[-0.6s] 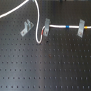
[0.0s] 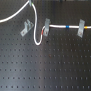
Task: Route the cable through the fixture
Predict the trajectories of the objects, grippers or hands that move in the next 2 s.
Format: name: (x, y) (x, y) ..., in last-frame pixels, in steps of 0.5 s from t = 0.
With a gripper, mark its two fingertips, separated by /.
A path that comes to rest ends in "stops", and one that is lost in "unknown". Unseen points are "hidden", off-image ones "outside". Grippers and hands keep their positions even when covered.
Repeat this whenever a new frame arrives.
white cable with colored bands: (36, 42) (36, 43) (36, 42) (37, 40) (37, 39)
robot gripper: (31, 6)/(32, 5) (28, 9)/(29, 8) (23, 11)/(25, 10) (23, 14)/(25, 13) (23, 16)/(24, 15)

